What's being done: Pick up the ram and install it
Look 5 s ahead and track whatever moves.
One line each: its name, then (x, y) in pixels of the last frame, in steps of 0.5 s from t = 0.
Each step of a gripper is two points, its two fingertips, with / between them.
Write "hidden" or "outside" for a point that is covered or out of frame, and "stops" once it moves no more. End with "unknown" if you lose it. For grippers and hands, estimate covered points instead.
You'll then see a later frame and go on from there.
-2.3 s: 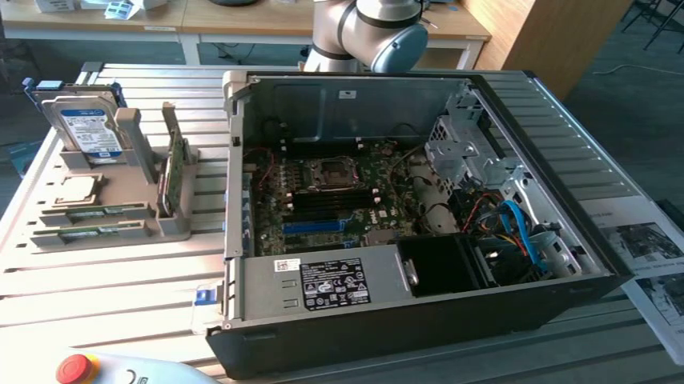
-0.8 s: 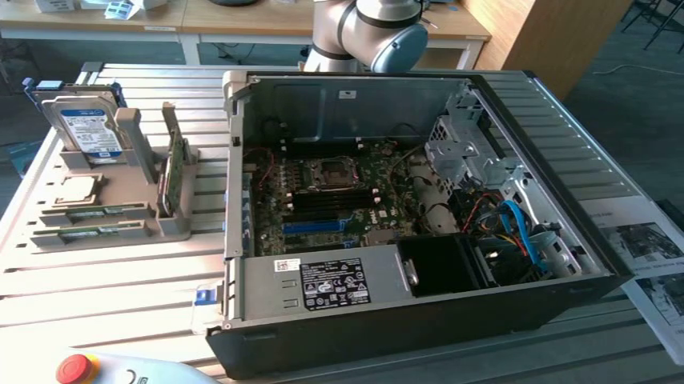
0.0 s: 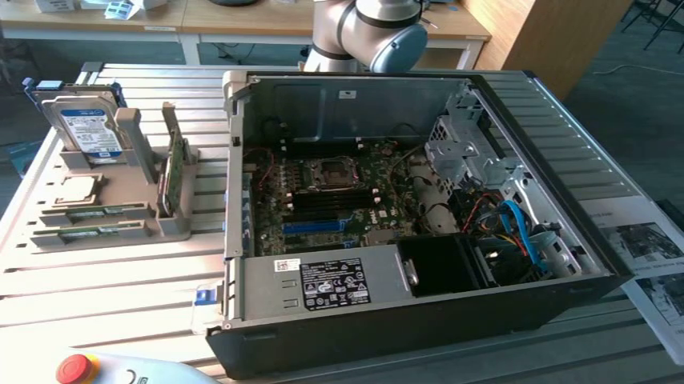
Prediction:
gripper: (10, 95)/(10, 95) (14, 98)/(14, 98) (14, 98)/(14, 98) (18, 98)/(18, 98) (25, 100)/(25, 100) stops

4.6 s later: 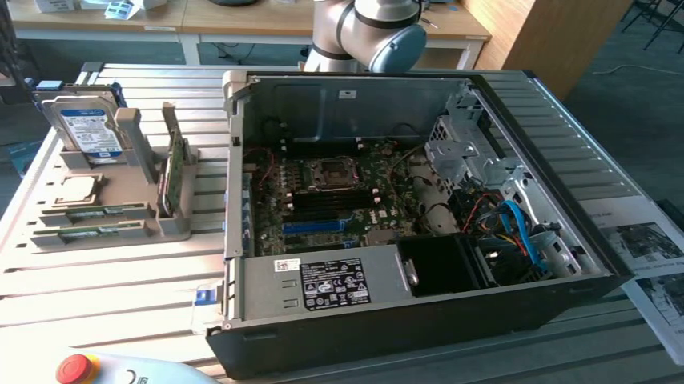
gripper: (29, 103)/(29, 103) (29, 103)/(29, 103) (29, 103)/(29, 103) (29, 103)/(29, 104) (31, 107)/(31, 107) (34, 113)/(34, 113) (37, 118)/(37, 119) (39, 122)/(39, 122) stops

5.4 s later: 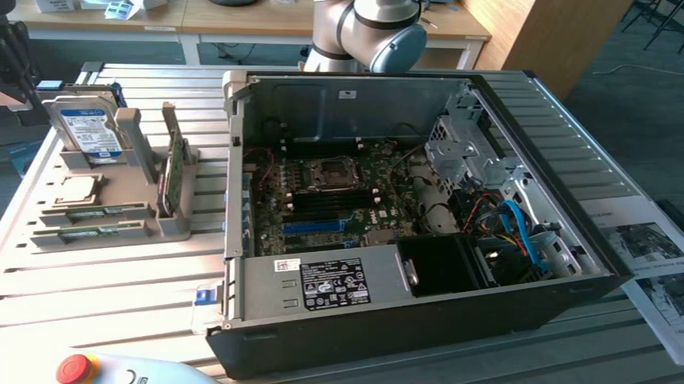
gripper: (44, 123)/(44, 123) (46, 126)/(46, 126) (48, 128)/(48, 128) (48, 129)/(48, 129) (48, 129)/(48, 129) (48, 129)/(48, 129) (48, 129)/(48, 129) (48, 129)/(48, 129) (58, 144)/(58, 144) (60, 148)/(60, 148) (62, 152)/(62, 152)

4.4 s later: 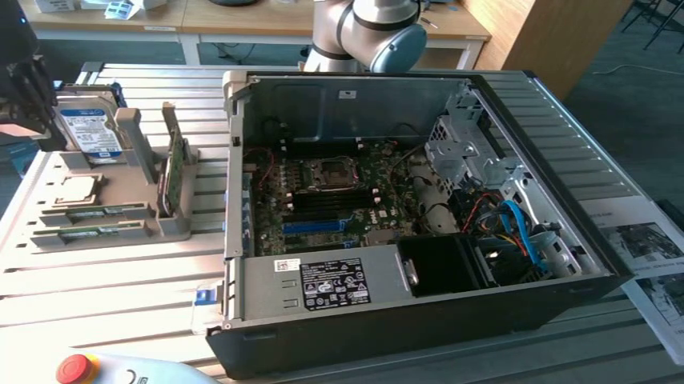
gripper: (59, 147)/(59, 147) (62, 151)/(62, 151) (64, 155)/(64, 155) (67, 160)/(66, 160) (69, 165)/(69, 165) (71, 169)/(71, 169) (74, 174)/(74, 174) (75, 176)/(75, 176) (75, 177)/(75, 177) (74, 180)/(74, 180) (72, 186)/(72, 186)

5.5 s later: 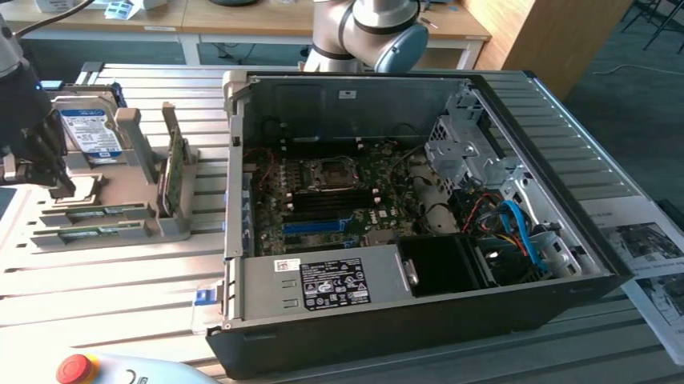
gripper: (69, 193)/(69, 193) (69, 194)/(69, 195) (69, 196)/(69, 196) (71, 199)/(71, 199) (73, 204)/(73, 204) (75, 210)/(75, 210) (76, 211)/(76, 211) (76, 209)/(75, 213) (77, 207)/(75, 215) (83, 209)/(81, 217) (88, 211)/(86, 219)

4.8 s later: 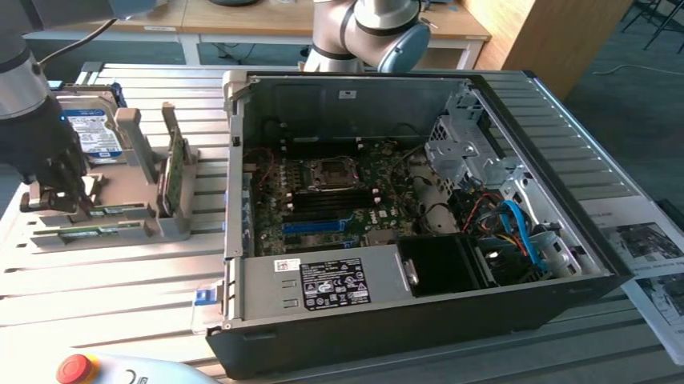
gripper: (87, 210)/(85, 218) (89, 212)/(87, 220) (91, 216)/(90, 224) (94, 218)/(92, 226) (100, 220)/(99, 228) stops

